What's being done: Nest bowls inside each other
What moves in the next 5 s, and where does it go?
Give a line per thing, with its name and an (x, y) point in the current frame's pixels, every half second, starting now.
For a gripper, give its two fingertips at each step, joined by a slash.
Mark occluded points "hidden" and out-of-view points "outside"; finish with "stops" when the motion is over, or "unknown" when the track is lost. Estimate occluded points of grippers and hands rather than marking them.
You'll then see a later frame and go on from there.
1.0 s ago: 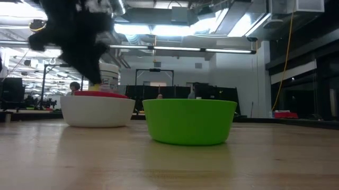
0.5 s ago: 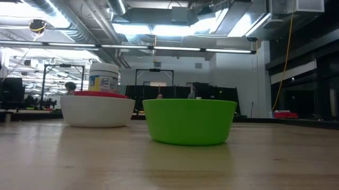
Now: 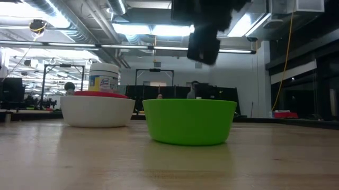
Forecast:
green bowl: (190, 121) (190, 121) (190, 121) (190, 121) (190, 121) (190, 121) (189, 121) (174, 86) (116, 83) (103, 93) (110, 101)
red bowl: (100, 105) (100, 105) (100, 105) (100, 105) (100, 105) (100, 105) (100, 105) (100, 105) (100, 105) (101, 105) (109, 106)
white bowl: (98, 111) (98, 111) (98, 111) (98, 111) (98, 111) (98, 111) (98, 111) (98, 111) (98, 111) (98, 111) (106, 111)
robot's left gripper: outside outside (108, 43)/(103, 36) (156, 87)/(152, 82) (181, 91)/(179, 87) (184, 99)/(182, 95) (186, 119)/(185, 116) (177, 87)/(177, 87) (114, 78)/(114, 78) (106, 93)/(106, 93) (116, 98)/(116, 98)
robot's right gripper: (198, 34)/(195, 52) outside outside outside outside outside outside outside outside outside outside

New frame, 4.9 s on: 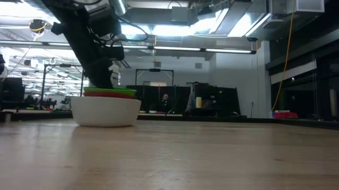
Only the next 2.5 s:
green bowl: (110, 101) (113, 101) (115, 102) stops
red bowl: (109, 106) (113, 107) stops
robot's left gripper: (114, 97)/(114, 98) (117, 99)/(118, 98) (115, 65)/(116, 64) outside (79, 6)/(77, 4) (91, 44)/(90, 43)
robot's right gripper: outside outside outside outside (271, 14)/(265, 20) (276, 58)/(271, 61)

